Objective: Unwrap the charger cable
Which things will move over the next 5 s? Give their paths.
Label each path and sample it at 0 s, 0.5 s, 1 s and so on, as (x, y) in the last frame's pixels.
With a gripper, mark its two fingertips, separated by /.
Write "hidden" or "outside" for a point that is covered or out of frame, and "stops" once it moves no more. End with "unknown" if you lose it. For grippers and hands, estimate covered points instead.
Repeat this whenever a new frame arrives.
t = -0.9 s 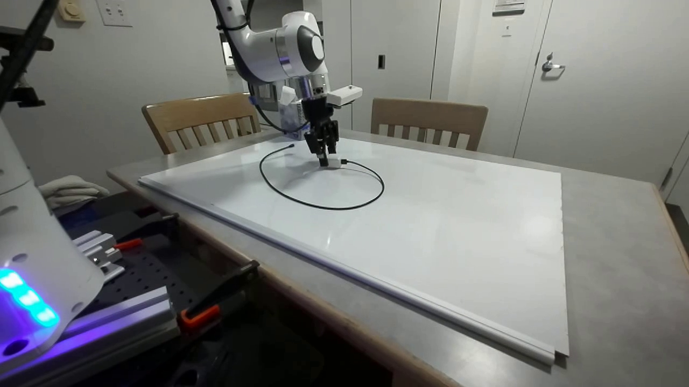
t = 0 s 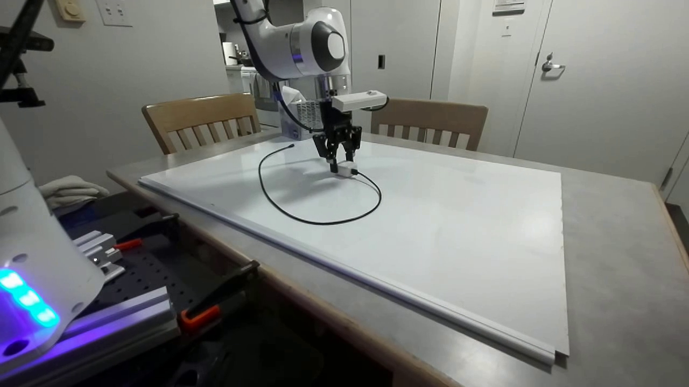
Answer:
white charger block: (346, 169) (357, 171) (369, 173) (378, 176) (381, 184) (406, 198) (407, 198) (426, 196) (450, 203) (464, 227) (473, 231)
black charger cable: (300, 219) (295, 222) (289, 225) (282, 229) (269, 235) (269, 242) (269, 242) (272, 241) (277, 237) (285, 237) (290, 236)
gripper: (349, 165)/(336, 170) (353, 166)/(339, 171) (380, 169)/(361, 173) (386, 170)/(368, 174) (393, 182)/(372, 184) (421, 197)/(398, 197) (421, 198)/(399, 198) (442, 194)/(421, 193) (467, 205)/(449, 201) (479, 235)/(467, 228) (489, 241)/(484, 234)

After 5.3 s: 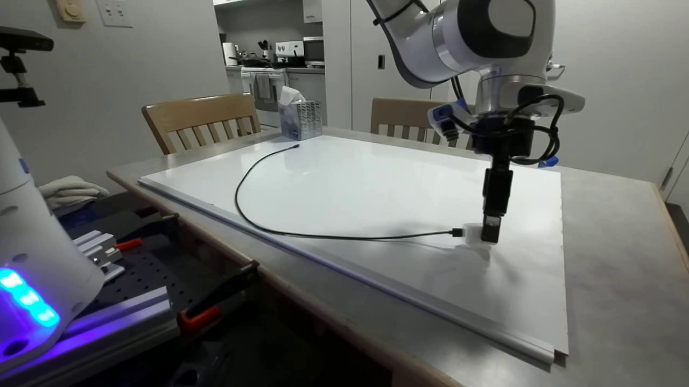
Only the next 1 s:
white charger block: (479, 233) (469, 235) (466, 244)
gripper: (491, 239)/(489, 233) (479, 241)/(480, 235) (465, 234)/(470, 227)

